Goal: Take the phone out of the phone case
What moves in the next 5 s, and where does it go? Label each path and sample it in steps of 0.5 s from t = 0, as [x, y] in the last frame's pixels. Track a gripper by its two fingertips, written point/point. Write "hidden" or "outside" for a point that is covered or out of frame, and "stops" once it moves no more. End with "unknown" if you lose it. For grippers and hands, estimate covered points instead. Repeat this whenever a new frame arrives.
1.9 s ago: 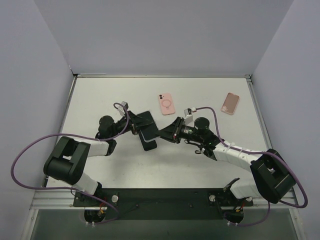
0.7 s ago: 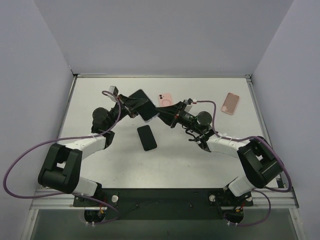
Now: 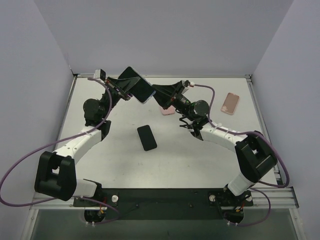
blue phone: [137, 85] [130, 71] [131, 71] [129, 70] [125, 68] [123, 69] [123, 70] [124, 73] [140, 93] [145, 101] [147, 101]
clear phone case: [137, 85] [130, 71] [131, 72] [129, 70] [125, 68] [123, 69] [123, 70] [124, 73] [140, 93] [145, 101] [147, 102]
robot's left gripper: [140, 78]/[139, 77] [130, 59]/[128, 58] [134, 62]/[132, 61] [134, 62]/[132, 61] [127, 57]/[126, 56] [129, 61]/[127, 59] [124, 58]/[123, 57] [131, 65]/[130, 64] [148, 90]/[146, 86] [153, 99]/[151, 94] [153, 101]/[151, 97]
robot's right gripper: [152, 87]/[151, 88] [145, 68]/[143, 69] [150, 73]/[149, 74] [147, 74]/[147, 75] [139, 72]/[139, 73] [135, 81]/[136, 82] [128, 79]/[129, 81] [128, 88]/[129, 90] [146, 108]/[146, 110] [151, 116]/[152, 117] [152, 115]/[154, 118]

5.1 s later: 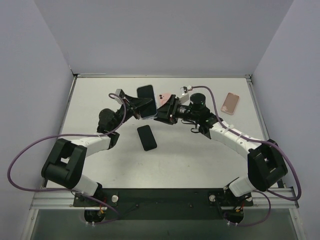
blue phone: [147, 101] [148, 104] [157, 108] [176, 111] [181, 130] [174, 136] [167, 131] hidden hidden hidden hidden
clear phone case: [147, 103] [149, 105] [157, 109] [177, 112] [182, 130] [175, 137] [168, 132] hidden hidden hidden hidden
robot's left gripper: [154, 103]/[152, 98] [157, 106]/[156, 104] [163, 114]/[159, 105] [168, 127]/[166, 117] [164, 139]/[169, 130] [158, 145]/[166, 138] [160, 148]/[169, 142] [156, 144]/[164, 138] [157, 144]/[165, 138] [160, 147]/[168, 141] [164, 148]/[171, 143]
robot's right gripper: [152, 114]/[154, 116] [154, 111]/[154, 111] [162, 115]/[162, 115] [179, 115]/[180, 115] [185, 136]/[185, 136] [177, 144]/[178, 144] [170, 141]/[171, 140] [171, 141]/[172, 141] [181, 145]/[181, 145] [177, 145]/[177, 145] [176, 145]/[177, 145]

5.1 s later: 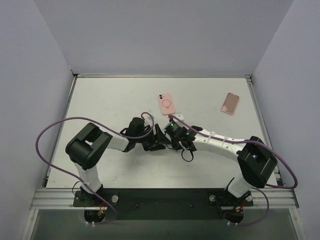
blue phone: hidden hidden [172, 138] [171, 137] [165, 134] [143, 115] [132, 113] [132, 114] stops
clear phone case: hidden hidden hidden hidden [190, 132] [206, 110] stops
pink phone case with ring: [166, 104] [166, 104] [166, 104] [166, 104] [166, 104] [166, 104] [166, 104] [166, 104] [166, 104] [167, 105] [169, 114]
dark teal phone: [166, 104] [166, 104] [166, 104] [166, 104] [166, 104] [166, 104] [166, 104] [166, 104] [166, 104] [167, 105] [169, 114]
robot's left gripper: [165, 147]/[171, 143] [170, 144]/[176, 140] [174, 142]/[175, 142] [172, 142]/[172, 142] [165, 141]/[166, 141] [140, 120]/[140, 120] [132, 118]/[132, 117] [129, 119]/[133, 115] [119, 119]/[128, 110] [114, 112]/[123, 104] [122, 127]/[130, 118]
robot's right gripper: [176, 145]/[176, 145] [176, 145]/[176, 145] [174, 145]/[175, 145] [175, 145]/[176, 145] [189, 140]/[190, 140] [204, 107]/[205, 108] [199, 104]/[211, 110] [168, 103]/[181, 105] [160, 109]/[174, 110] [162, 111]/[172, 110] [163, 121]/[174, 122]

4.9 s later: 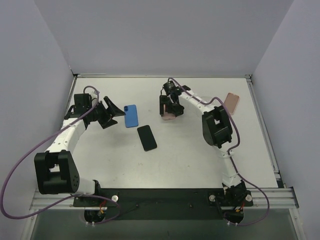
pink phone case with ring: [167, 109] [172, 129] [170, 137] [172, 139] [167, 141] hidden hidden [169, 143] [175, 132] [170, 124] [163, 121]
dark teal phone: [167, 109] [172, 129] [170, 137] [172, 139] [167, 141] hidden hidden [169, 143] [174, 131] [169, 124] [163, 121]
robot's left gripper: [117, 122]/[125, 113] [143, 134]/[151, 126] [157, 140]/[166, 133] [170, 135]/[171, 134] [163, 139]/[165, 137] [160, 134]/[162, 132] [158, 138]/[160, 137] [161, 140]/[169, 135] [155, 130]/[165, 122] [158, 127]/[161, 118] [161, 122]/[160, 115]
robot's right gripper: [162, 115]/[173, 115] [167, 136]/[178, 138] [166, 144]/[176, 146] [167, 147]/[177, 149] [164, 143]/[179, 141] [156, 149]/[169, 144] [162, 146]/[162, 146] [166, 147]/[167, 147] [177, 134]/[178, 134] [172, 128]/[173, 128] [166, 126]/[166, 126]

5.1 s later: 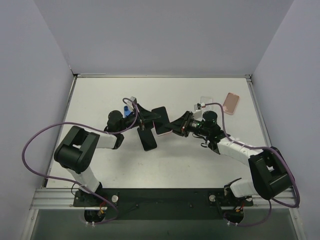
pink phone case with ring: [162, 121] [160, 121] [160, 121] [160, 121] [160, 120] [158, 115] [150, 93] [141, 71] [134, 63] [133, 63] [138, 68]
dark teal phone: [162, 121] [160, 121] [160, 120] [160, 120] [160, 120] [158, 114] [150, 93] [141, 71] [134, 63] [133, 63] [138, 67]
robot's left gripper: [161, 121]/[160, 115] [161, 119]/[161, 117] [161, 118]/[161, 117] [161, 119]/[160, 114] [161, 117]/[161, 115] [160, 115]/[159, 113] [152, 90]/[150, 88] [141, 65]/[140, 64] [133, 58]/[131, 56] [133, 58]/[131, 57] [136, 60]/[134, 59]
robot's right gripper: [165, 126]/[165, 127] [164, 127]/[164, 128] [166, 128]/[166, 130] [166, 129]/[166, 129] [165, 129]/[165, 130] [165, 125]/[165, 125] [160, 99]/[160, 100] [155, 73]/[154, 74] [149, 64]/[147, 66] [150, 67]/[148, 69] [151, 71]/[150, 72]

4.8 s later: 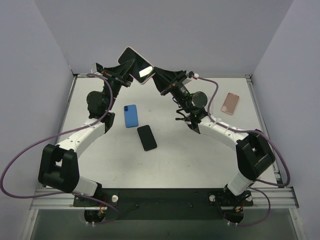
pink phone case with ring: [137, 65] [142, 72] [149, 80] [156, 90] [167, 114] [177, 130] [189, 132] [186, 137] [183, 138] [181, 137] [179, 138]
dark teal phone: [137, 65] [142, 71] [149, 79] [156, 90] [166, 113] [176, 129] [188, 131] [185, 136] [181, 138] [179, 137] [178, 138]
robot's left gripper: [136, 60]/[134, 59] [140, 65]/[139, 63] [147, 71]/[146, 69] [158, 86]/[157, 84] [170, 118]/[169, 115] [179, 141]/[179, 132] [180, 144]/[181, 137] [181, 130]/[188, 126] [175, 140]/[184, 136] [175, 142]/[182, 138] [175, 142]/[181, 138]
robot's right gripper: [151, 71]/[150, 72] [152, 77]/[152, 78] [151, 83]/[151, 84] [160, 98]/[160, 98] [170, 127]/[170, 128] [180, 136]/[180, 136] [193, 135]/[193, 136] [186, 142]/[187, 142] [184, 143]/[184, 143] [181, 143]/[182, 143] [181, 145]/[182, 145]

